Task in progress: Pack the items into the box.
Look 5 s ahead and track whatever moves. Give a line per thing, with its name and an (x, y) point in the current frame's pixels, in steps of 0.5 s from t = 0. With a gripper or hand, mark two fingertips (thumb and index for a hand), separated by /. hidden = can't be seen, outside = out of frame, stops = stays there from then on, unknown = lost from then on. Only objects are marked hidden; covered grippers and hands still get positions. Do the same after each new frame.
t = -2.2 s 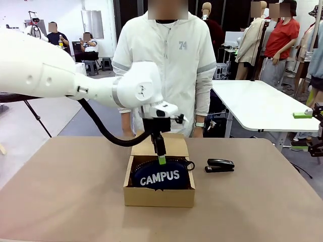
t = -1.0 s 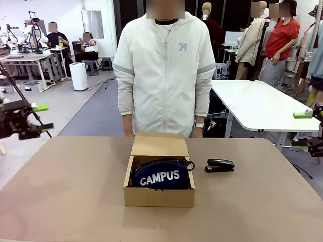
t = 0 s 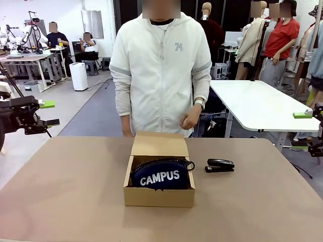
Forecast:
hand on the left: (134, 139)/(131, 146) (128, 138)/(126, 146) (123, 138)/(121, 146) (122, 138)/(119, 146) (122, 139)/(119, 146) (127, 138)/(124, 146) (131, 138)/(128, 146) (135, 138)/(132, 146) stops
hand on the right: (180, 125)/(183, 128) (189, 131)/(198, 137) (197, 137)/(212, 147) (197, 137)/(212, 147) (195, 138)/(209, 147) (194, 138)/(204, 147) (192, 139)/(198, 147) (191, 140)/(193, 147) stops
robot's right gripper: (291, 145)/(293, 117) (291, 145)/(293, 117) (291, 145)/(293, 117) (263, 150)/(250, 128) (232, 161)/(210, 154) (237, 163)/(214, 158) (235, 160)/(215, 160) (228, 152)/(221, 161) (221, 150)/(228, 164) (220, 146)/(224, 160) (217, 153)/(222, 167)

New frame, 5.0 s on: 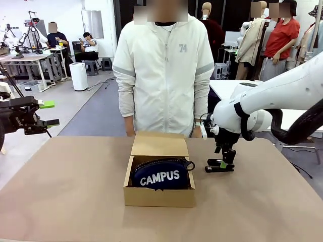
black stapler: (220, 166) (220, 166) (220, 166) (221, 166) (223, 152) (235, 142) (243, 137) (232, 140) (189, 152) (168, 167) (166, 179)
robot's right gripper: (217, 153)/(222, 167) (218, 158)/(224, 170) (220, 163)/(224, 169) (222, 165)/(224, 169) (224, 155)/(225, 159) (240, 135)/(241, 138) (248, 137)/(249, 141) (237, 139)/(239, 143) (187, 151)/(188, 156) (168, 167)/(168, 173) (167, 176)/(167, 182)

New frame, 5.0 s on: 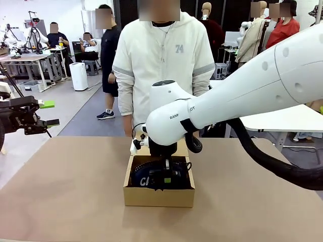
hand on the left: (135, 138)/(132, 146) (135, 138)/(132, 145) (135, 138)/(132, 146) (135, 138)/(132, 146) (136, 138)/(133, 145) (136, 137)/(133, 145) (140, 136)/(137, 144) (147, 135)/(142, 142) (153, 134)/(148, 141) (154, 137)/(149, 145) (153, 138)/(148, 146)
hand on the right: (189, 141)/(191, 148) (189, 141)/(191, 148) (189, 141)/(191, 148) (189, 141)/(191, 148) (189, 141)/(192, 148) (190, 141)/(192, 148) (184, 140)/(188, 148) (175, 138)/(180, 146) (166, 137)/(173, 145) (162, 138)/(170, 147) (160, 137)/(168, 147)
robot's left gripper: (54, 105)/(59, 121) (54, 105)/(59, 121) (54, 105)/(59, 121) (54, 105)/(59, 121) (54, 105)/(59, 121) (54, 105)/(59, 121) (54, 105)/(59, 121) (54, 105)/(59, 121) (54, 105)/(59, 121) (54, 105)/(59, 121) (62, 109)/(63, 124)
robot's right gripper: (167, 176)/(167, 182) (163, 173)/(164, 184) (165, 163)/(165, 177) (189, 134)/(179, 139) (253, 132)/(249, 117) (272, 137)/(272, 121) (268, 135)/(267, 118) (269, 135)/(268, 118) (269, 135)/(268, 118) (269, 135)/(268, 118) (263, 137)/(257, 123)

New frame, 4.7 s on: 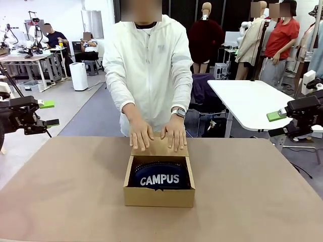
hand on the left: (153, 140)/(148, 148) (153, 137)/(148, 145) (158, 124)/(156, 131) (158, 121)/(156, 125) (146, 130)/(143, 135) (137, 137)/(134, 145) stops
hand on the right: (161, 139)/(170, 148) (159, 137)/(167, 146) (165, 123)/(169, 132) (170, 117)/(172, 125) (179, 127)/(181, 133) (188, 139)/(191, 146) stops
robot's left gripper: (54, 105)/(59, 121) (79, 117)/(72, 130) (131, 117)/(119, 130) (103, 123)/(91, 135) (111, 131)/(99, 144) (153, 122)/(144, 140) (147, 119)/(139, 137) (147, 121)/(138, 139) (147, 121)/(138, 139) (136, 130)/(127, 148) (134, 139)/(127, 157)
robot's right gripper: (269, 135)/(268, 118) (251, 137)/(238, 128) (232, 154)/(215, 147) (236, 145)/(219, 138) (225, 145)/(210, 137) (204, 152)/(192, 141) (204, 151)/(192, 140) (205, 151)/(193, 140) (205, 151)/(193, 140) (192, 153)/(182, 140) (183, 160)/(175, 144)

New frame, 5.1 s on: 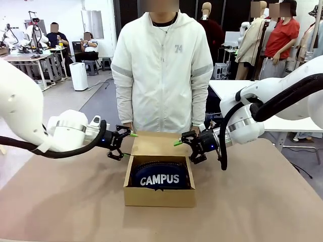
cardboard box with hinged lid: (159, 170) (159, 169) (160, 159) (160, 159) (160, 159) (160, 159) (160, 160) (159, 162) (159, 162) (159, 170) (159, 178)
robot's left gripper: (138, 137)/(132, 155) (147, 132)/(145, 151) (147, 122)/(146, 138) (148, 127)/(146, 139) (148, 127)/(147, 139) (148, 127)/(147, 138) (144, 127)/(146, 133) (141, 141)/(144, 145) (141, 140)/(144, 143) (137, 144)/(140, 141) (134, 160)/(138, 153)
robot's right gripper: (182, 160)/(174, 145) (182, 152)/(176, 134) (180, 144)/(176, 128) (178, 142)/(175, 131) (178, 142)/(175, 131) (177, 135)/(177, 127) (178, 137)/(179, 133) (177, 138)/(177, 135) (177, 137)/(179, 135) (180, 137)/(185, 143) (183, 146)/(188, 155)

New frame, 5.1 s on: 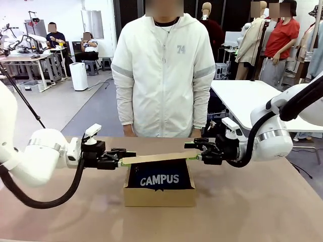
hand on the left: (136, 139)/(133, 146) (136, 139)/(133, 146) (136, 139)/(133, 146) (136, 139)/(133, 146) (136, 139)/(133, 146) (136, 139)/(133, 146) (138, 138)/(135, 146) (141, 137)/(138, 143) (145, 128)/(142, 132) (144, 128)/(142, 135) (145, 163)/(142, 170)
hand on the right: (190, 141)/(193, 148) (190, 141)/(193, 148) (190, 141)/(193, 148) (190, 141)/(193, 148) (191, 141)/(193, 148) (191, 141)/(193, 148) (193, 141)/(196, 148) (194, 139)/(196, 145) (186, 129)/(188, 134) (175, 129)/(175, 137) (171, 163)/(173, 172)
robot's left gripper: (131, 163)/(135, 155) (101, 159)/(106, 148) (129, 153)/(130, 142) (148, 170)/(150, 157) (145, 182)/(149, 167) (143, 178)/(148, 163) (116, 151)/(122, 141) (72, 141)/(81, 149) (68, 141)/(77, 151) stops
robot's right gripper: (185, 146)/(190, 156) (206, 144)/(212, 156) (178, 136)/(178, 146) (170, 152)/(171, 166) (171, 163)/(174, 179) (172, 160)/(175, 175) (192, 133)/(195, 136) (236, 146)/(237, 136) (247, 146)/(248, 134) stops

